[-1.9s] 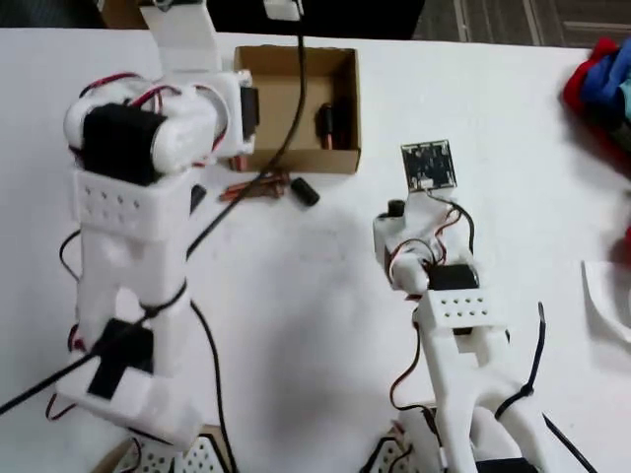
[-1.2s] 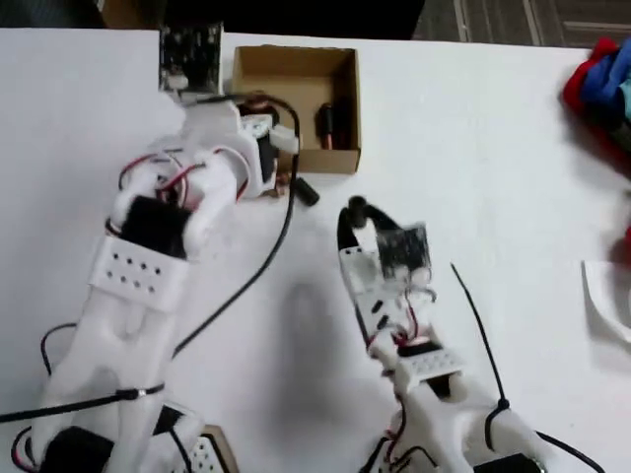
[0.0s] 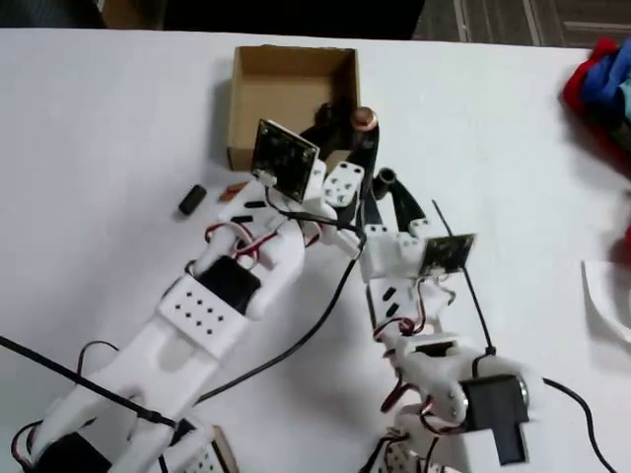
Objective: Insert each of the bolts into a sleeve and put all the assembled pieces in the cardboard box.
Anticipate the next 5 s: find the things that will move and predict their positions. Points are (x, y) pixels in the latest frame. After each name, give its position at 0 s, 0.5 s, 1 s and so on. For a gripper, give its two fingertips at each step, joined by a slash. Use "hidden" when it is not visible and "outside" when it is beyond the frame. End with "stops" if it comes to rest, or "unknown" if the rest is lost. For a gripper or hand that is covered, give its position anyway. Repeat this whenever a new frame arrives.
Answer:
copper bolt: (363, 122) (370, 129) (368, 152) (367, 176) (369, 182) (370, 184) (365, 184) (348, 165) (330, 145) (321, 113) (315, 78)
black sleeve: (384, 182) (374, 187) (371, 189) (367, 191) (368, 191) (369, 191) (364, 189) (348, 170) (331, 152) hidden hidden
left gripper: (353, 118)/(372, 126) (360, 126)/(379, 133) (358, 149)/(377, 157) (356, 172)/(375, 181) (353, 172)/(386, 181) (323, 159)/(368, 165) (209, 126)/(245, 125) (195, 155)/(225, 154) (180, 183)/(205, 182) (178, 190)/(202, 189) (179, 190)/(203, 189)
right gripper: (373, 182)/(394, 181) (363, 184)/(384, 180) (361, 186)/(382, 182) (358, 187)/(381, 184) (358, 187)/(381, 184) (358, 187)/(381, 184) (354, 183)/(377, 181) (337, 169)/(358, 166) (321, 156)/(340, 151) (313, 125)/(331, 121) (307, 90)/(326, 87)

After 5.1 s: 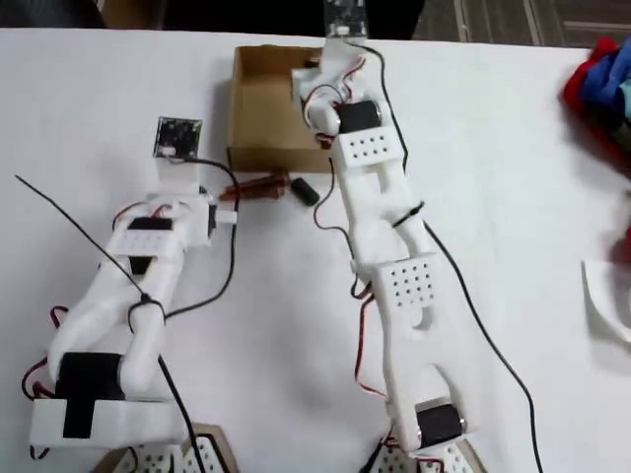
copper bolt: (314, 71) (310, 93) (310, 106) (284, 128) (266, 132) hidden hidden (268, 132) stops
black sleeve: hidden hidden hidden (284, 131) (269, 136) hidden hidden (272, 136) stops
left gripper: (179, 190)/(203, 189) (179, 190)/(203, 189) (179, 190)/(203, 189) (179, 190)/(203, 189) (179, 190)/(203, 189) (177, 191)/(202, 190) (163, 196)/(199, 191) (150, 201)/(196, 193) stops
right gripper: (306, 83)/(324, 80) (303, 104)/(320, 101) (302, 117)/(319, 114) (297, 118)/(327, 112) (280, 123)/(309, 114) (260, 145)/(288, 133) (279, 166)/(305, 155) (298, 187)/(323, 176) (294, 194)/(320, 181) (295, 196)/(316, 185) (314, 193)/(331, 186)

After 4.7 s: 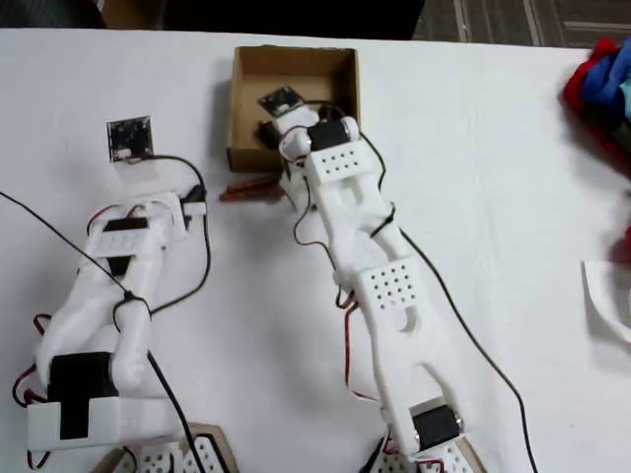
left gripper: (150, 201)/(196, 193) (153, 196)/(201, 195) (193, 195)/(227, 215) (240, 187)/(259, 221) (254, 181)/(269, 216) (254, 182)/(269, 214) (254, 182)/(268, 213) (251, 186)/(267, 221) (248, 189)/(266, 227) (252, 181)/(268, 212) (252, 186)/(265, 214)
right gripper: (297, 196)/(314, 187) (325, 191)/(342, 185) (372, 214)/(389, 210) (398, 238)/(415, 236) (398, 242)/(415, 241) stops

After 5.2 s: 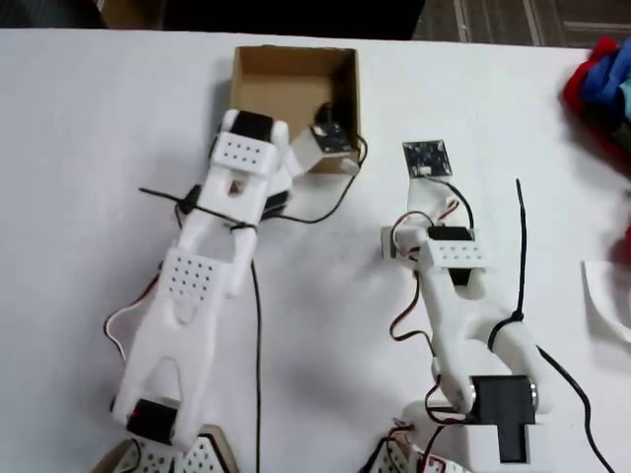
black sleeve: hidden hidden hidden hidden hidden hidden hidden hidden (415, 231) (406, 228) (400, 221)
left gripper: (253, 187)/(265, 214) (294, 226)/(305, 263) (281, 223)/(293, 258) (264, 219)/(286, 254) (263, 219)/(286, 254) (265, 221)/(289, 254) (268, 220)/(288, 251) (275, 214)/(285, 230) (257, 176)/(267, 186) (241, 155)/(253, 162) (256, 141)/(270, 147)
right gripper: (396, 242)/(414, 241) (396, 242)/(414, 241) (396, 242)/(414, 241) (396, 242)/(414, 241) (396, 242)/(414, 241) (396, 242)/(414, 241) (397, 242)/(414, 241) (398, 242)/(416, 241) (404, 238)/(421, 237) (397, 233)/(415, 232) (390, 225)/(409, 223)

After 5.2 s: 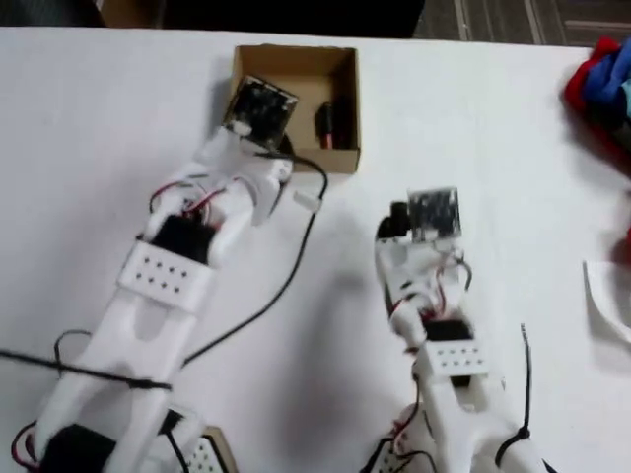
copper bolt: hidden hidden (341, 132) (357, 128) (370, 128) (375, 131) (383, 133) (390, 132) (382, 130) (380, 132) (377, 144)
black sleeve: (399, 218) (379, 206) (379, 197) (377, 188) (377, 183) (379, 182) hidden hidden hidden hidden hidden
left gripper: (269, 133)/(284, 139) (278, 128)/(294, 134) (310, 123)/(328, 130) (347, 124)/(365, 132) (360, 124)/(379, 131) (364, 128)/(384, 135) (373, 129)/(392, 137) (381, 128)/(399, 137) (372, 126)/(391, 135) (370, 128)/(388, 137) (367, 139)/(386, 148)
right gripper: (389, 221)/(409, 219) (368, 207)/(388, 205) (368, 197)/(390, 196) (366, 186)/(387, 185) (366, 180)/(387, 178) stops

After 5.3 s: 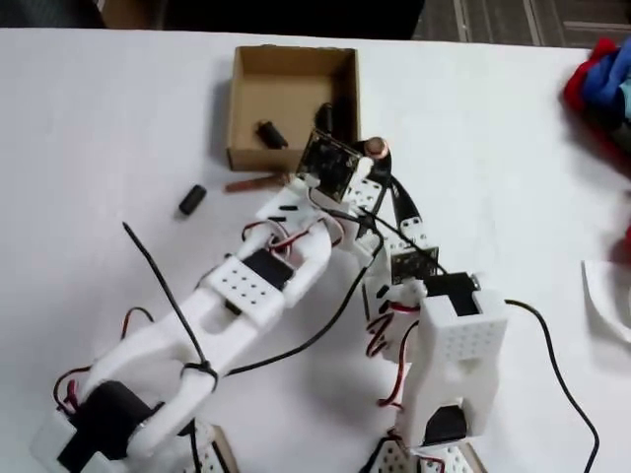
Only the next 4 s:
copper bolt: (375, 151) (376, 151) (387, 137) (382, 136) (381, 147) (380, 154) (380, 159) (380, 157) (357, 102)
black sleeve: (380, 175) (380, 175) hidden hidden hidden hidden (381, 178) (380, 165) (357, 105)
left gripper: (365, 146)/(385, 155) (366, 146)/(385, 155) (378, 136)/(395, 145) (373, 135)/(390, 144) (371, 144)/(393, 154) (366, 144)/(402, 155) (354, 127)/(399, 136) (269, 129)/(315, 130) (202, 161)/(247, 159)
right gripper: (370, 177)/(390, 176) (370, 177)/(390, 176) (371, 174)/(392, 173) (370, 174)/(391, 173) (370, 174)/(392, 173) (370, 175)/(392, 174) (370, 175)/(391, 174) (370, 162)/(392, 160) (347, 105)/(369, 103)

